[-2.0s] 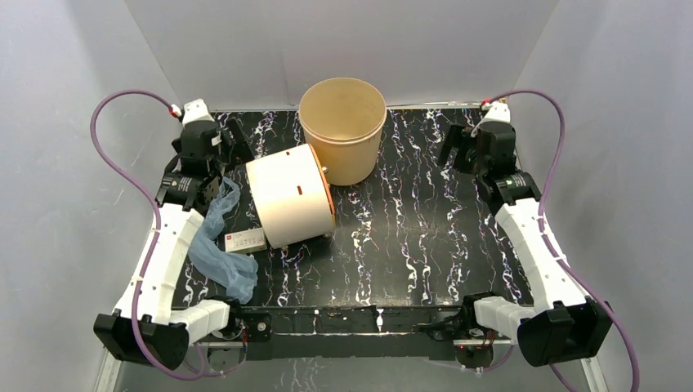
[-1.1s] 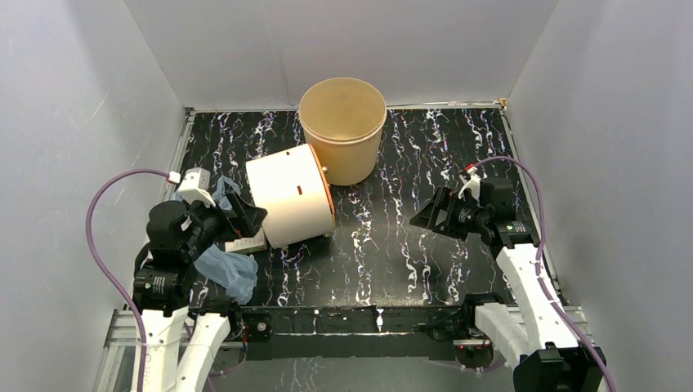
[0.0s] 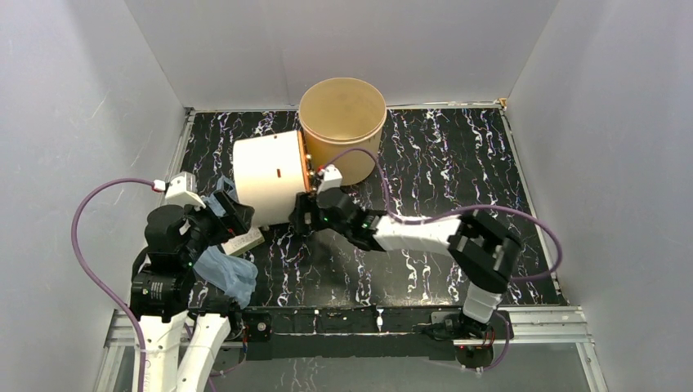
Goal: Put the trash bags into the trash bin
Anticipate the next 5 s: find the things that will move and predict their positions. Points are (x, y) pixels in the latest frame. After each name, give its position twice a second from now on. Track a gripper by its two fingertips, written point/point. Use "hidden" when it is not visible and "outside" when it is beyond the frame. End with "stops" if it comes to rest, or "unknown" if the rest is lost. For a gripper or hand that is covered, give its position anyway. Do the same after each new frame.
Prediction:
white drum with orange face: (272, 179) (264, 167) (264, 167) (264, 167) (260, 157) (251, 132) (248, 112) stops
robot's left gripper: (223, 216)/(252, 207) (250, 220)/(275, 213) (280, 216)/(308, 214) (283, 204)/(318, 199) (264, 189)/(293, 183) (251, 175)/(275, 168) (248, 150)/(272, 143) (248, 167)/(275, 158) (202, 205)/(229, 184) (183, 241)/(205, 214) (196, 270)/(210, 246)
robot's right gripper: (291, 215)/(315, 210) (299, 223)/(325, 215) (364, 223)/(391, 224) (389, 221)/(417, 225) (403, 221)/(431, 226) (402, 223)/(431, 228) (400, 223)/(430, 228) (376, 192)/(402, 198) (334, 163)/(360, 167) (348, 155)/(373, 161) (349, 174)/(374, 177)

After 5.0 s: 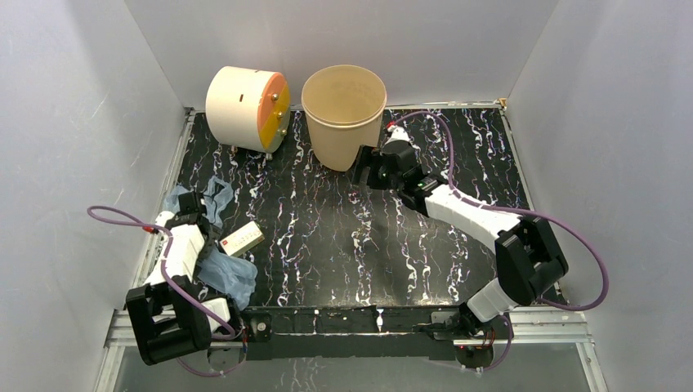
blue plastic trash bag: (215, 245) (212, 221) (259, 194) (311, 202) (326, 218) (305, 220) (310, 221) (351, 232) stops
small white box: (241, 239) (241, 239) (239, 240) (241, 243) hidden hidden hidden hidden (218, 237) hidden hidden
robot's left gripper: (194, 270)/(209, 244) (193, 237)/(196, 231) (229, 196)/(232, 193) (314, 227)/(321, 225) (283, 233)/(311, 225) (248, 246)/(277, 234) (271, 231)/(292, 223) (329, 232)/(345, 235) (297, 225)/(325, 225) (242, 239)/(271, 224) (228, 244)/(254, 226)
robot's right gripper: (348, 173)/(374, 176) (354, 179)/(380, 183) (364, 189)/(391, 193) (391, 186)/(419, 194) (415, 190)/(444, 199) (360, 221)/(385, 220) (355, 223)/(380, 225) (380, 195)/(409, 191) (361, 187)/(387, 185) (340, 151)/(366, 153) (342, 151)/(369, 149)

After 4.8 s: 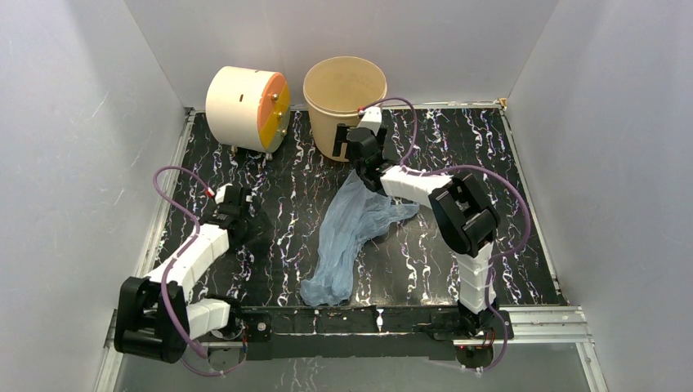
blue plastic trash bag: (349, 233) (349, 233) (349, 233) (349, 233) (348, 234) (347, 232) (352, 229) (384, 231) (408, 235) (406, 239) (388, 249)
robot's left gripper: (236, 244)/(264, 227) (234, 238)/(260, 221) (244, 233)/(269, 217) (239, 229)/(264, 212) (235, 231)/(260, 214) (233, 231)/(258, 213) (234, 231)/(259, 213) (259, 225)/(277, 210) (299, 229)/(311, 218) (321, 230)/(333, 222) (319, 227)/(320, 227)
robot's right gripper: (341, 140)/(368, 142) (341, 179)/(362, 161) (340, 245)/(334, 219) (333, 271)/(318, 246) (327, 273)/(313, 251) (323, 274)/(310, 258) (313, 248)/(313, 248) (358, 183)/(358, 183) (353, 201)/(353, 201) (347, 208)/(347, 208) (361, 199)/(361, 199)

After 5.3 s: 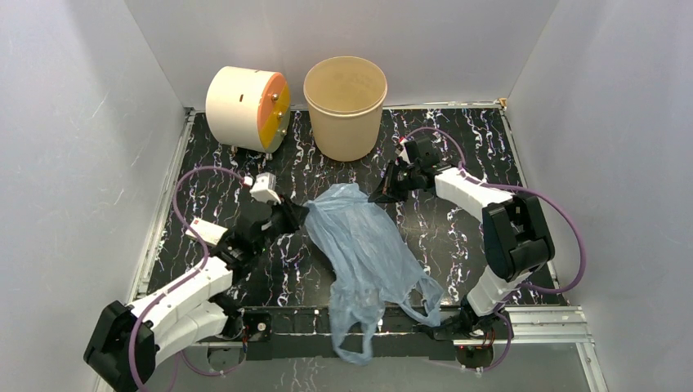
blue plastic trash bag: (367, 260) (378, 284) (380, 277) (381, 270) (366, 264) (352, 258) (353, 260) (351, 265) (350, 271) (355, 267) (361, 259)
robot's left gripper: (302, 209)/(307, 208) (292, 219)/(312, 212) (326, 233)/(343, 225) (331, 226)/(342, 221) (335, 231)/(336, 231) (299, 217)/(300, 216) (280, 229)/(303, 219) (283, 242)/(301, 231) (300, 254)/(309, 246) (304, 251)/(305, 251) (306, 249)/(317, 243)
robot's right gripper: (370, 199)/(370, 199) (386, 226)/(386, 226) (392, 214)/(392, 214) (392, 211)/(392, 211) (391, 209)/(391, 209) (398, 205)/(400, 206) (400, 194)/(421, 205) (385, 225)/(390, 230) (383, 226)/(383, 226) (390, 215)/(390, 215) (401, 216)/(401, 216)

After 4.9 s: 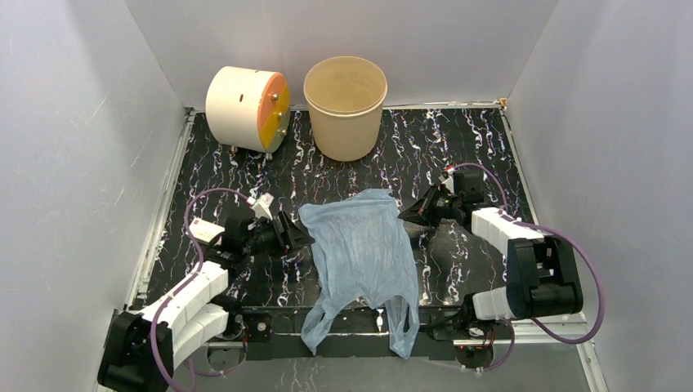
blue plastic trash bag: (361, 259) (361, 258) (368, 237) (366, 234) (363, 232) (364, 229) (368, 217) (368, 193) (372, 206) (372, 213) (368, 216)
robot's left gripper: (303, 246)/(314, 240) (314, 261)/(316, 260) (306, 235)/(307, 235) (291, 238)/(307, 231) (307, 243)/(323, 240) (323, 261)/(335, 260) (330, 246)/(331, 246) (318, 208)/(319, 208) (322, 207)/(323, 207) (323, 211)/(324, 211) (323, 223)/(324, 223)
robot's right gripper: (400, 215)/(400, 215) (403, 218)/(403, 218) (425, 198)/(425, 198) (423, 197)/(432, 210) (414, 225)/(420, 238) (409, 225)/(414, 236) (412, 217)/(412, 217) (424, 202)/(424, 202) (416, 201)/(419, 203) (398, 182)/(412, 180) (347, 223)/(352, 202)

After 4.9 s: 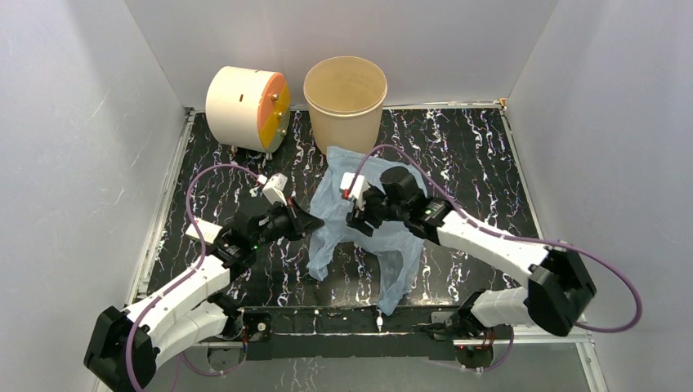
blue plastic trash bag: (369, 217) (361, 213) (381, 209) (392, 207) (392, 207) (392, 207) (391, 208) (375, 207) (382, 216) (382, 219) (377, 219)
robot's left gripper: (323, 221)/(324, 221) (302, 230)/(318, 228) (290, 223)/(313, 220) (303, 198)/(326, 189) (321, 192)/(339, 180) (325, 186)/(339, 177) (329, 181)/(330, 180) (322, 166)/(322, 165) (323, 175)/(324, 174) (317, 184)/(327, 177) (308, 218)/(322, 208)
robot's right gripper: (347, 222)/(354, 201) (347, 192)/(347, 192) (372, 209)/(372, 209) (378, 214)/(397, 207) (364, 222)/(390, 222) (365, 220)/(384, 220) (373, 217)/(373, 217) (374, 230)/(374, 230) (345, 221)/(367, 208) (354, 208)/(354, 208) (356, 196)/(356, 196)

